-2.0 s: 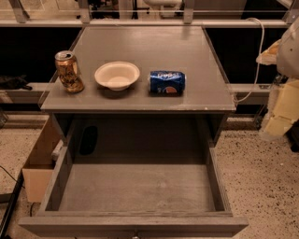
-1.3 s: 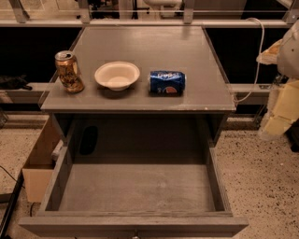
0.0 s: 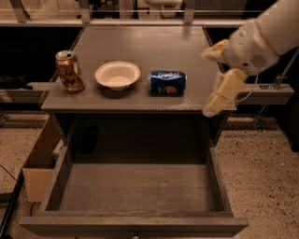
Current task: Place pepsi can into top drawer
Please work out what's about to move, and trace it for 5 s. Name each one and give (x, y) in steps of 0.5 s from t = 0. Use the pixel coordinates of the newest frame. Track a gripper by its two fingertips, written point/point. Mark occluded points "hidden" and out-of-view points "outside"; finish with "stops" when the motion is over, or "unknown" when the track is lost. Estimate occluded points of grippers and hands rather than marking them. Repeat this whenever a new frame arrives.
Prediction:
robot gripper: (207, 113)/(201, 56) (184, 100)/(193, 51) (171, 92)/(187, 48) (173, 92)/(187, 50) (174, 92)/(185, 51) (174, 92)/(182, 52) (175, 96)/(181, 56) (173, 93)/(177, 65) (170, 88)/(173, 72) stops

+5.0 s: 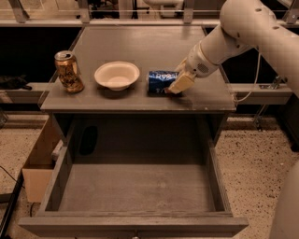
blue pepsi can: (165, 83) (171, 79) (177, 76) (199, 77) (212, 99) (209, 126) (205, 137) (185, 151) (165, 155) (156, 158) (151, 166)
robot gripper: (169, 90)/(172, 73) (175, 88)/(178, 70) (181, 85)/(184, 68) (201, 89)/(206, 68) (211, 114)/(217, 90) (209, 140)/(215, 116) (204, 152)/(211, 128) (184, 164)/(191, 143) (166, 168)/(172, 148) (156, 169)/(163, 152) (151, 176)/(158, 160)

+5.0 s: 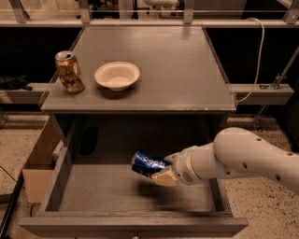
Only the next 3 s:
blue pepsi can: (151, 166) (150, 165) (152, 162) (153, 164) (153, 167) (151, 169) (150, 172)

